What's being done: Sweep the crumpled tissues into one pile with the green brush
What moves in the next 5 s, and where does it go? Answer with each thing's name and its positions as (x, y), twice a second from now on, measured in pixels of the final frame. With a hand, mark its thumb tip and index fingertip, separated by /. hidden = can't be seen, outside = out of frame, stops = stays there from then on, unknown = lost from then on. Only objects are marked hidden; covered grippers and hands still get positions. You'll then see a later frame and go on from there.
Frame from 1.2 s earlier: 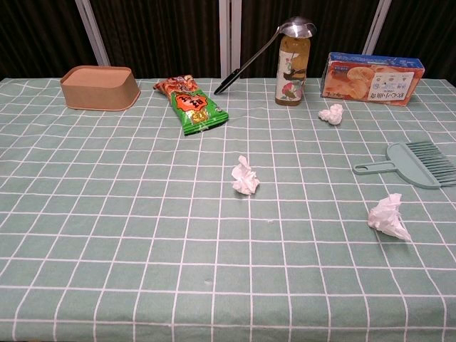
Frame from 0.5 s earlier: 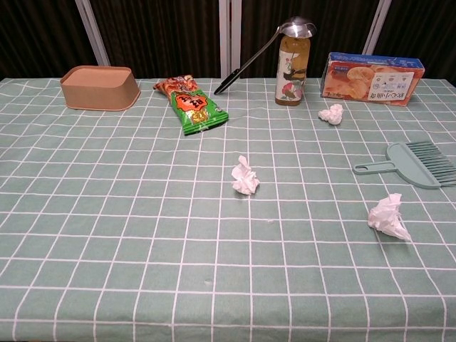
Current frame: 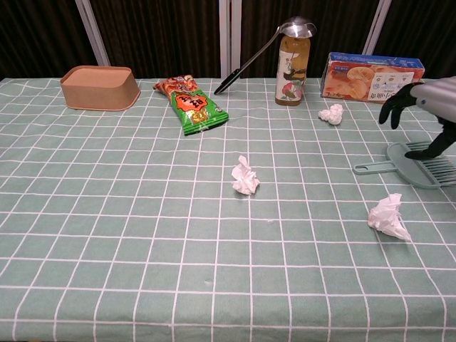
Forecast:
green brush: (413, 165) (412, 165) (412, 165) (435, 144) (444, 162) (398, 176) (327, 165) (272, 136) (321, 95) (344, 87) (328, 107)
large crumpled tissue: (388, 217) (388, 217) (388, 217) (388, 217) (388, 217) (363, 207) (320, 189) (258, 168) (256, 161) stops
right robot hand: (406, 155)/(394, 128) (380, 171)/(371, 148) (375, 175)/(369, 159) (411, 153)/(409, 139) (431, 158)/(433, 145) (384, 157)/(388, 146) (309, 135)/(314, 126) (247, 108)/(253, 98) (296, 72)/(299, 62) (315, 74)/(317, 65) (300, 96)/(300, 87)

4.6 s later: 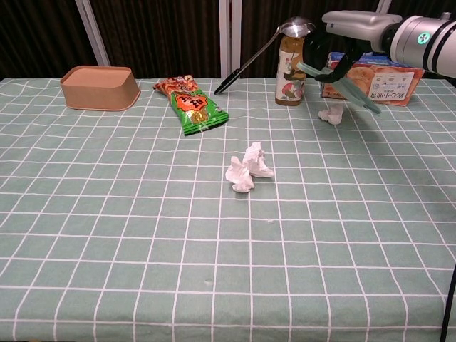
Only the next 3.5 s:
green brush: (346, 89) (323, 112) (304, 123) (318, 124) (304, 130) (285, 132) (331, 118) (406, 160)
small crumpled tissue: (331, 114) (329, 116) (323, 124) (333, 139) (313, 158) (283, 173) (274, 177) (274, 177)
right robot hand: (316, 78)/(318, 69) (296, 100)/(295, 91) (288, 108)/(283, 97) (298, 108)/(294, 99) (286, 112)/(283, 102) (270, 112)/(269, 101) (314, 104)/(311, 92) (376, 155)/(369, 143)

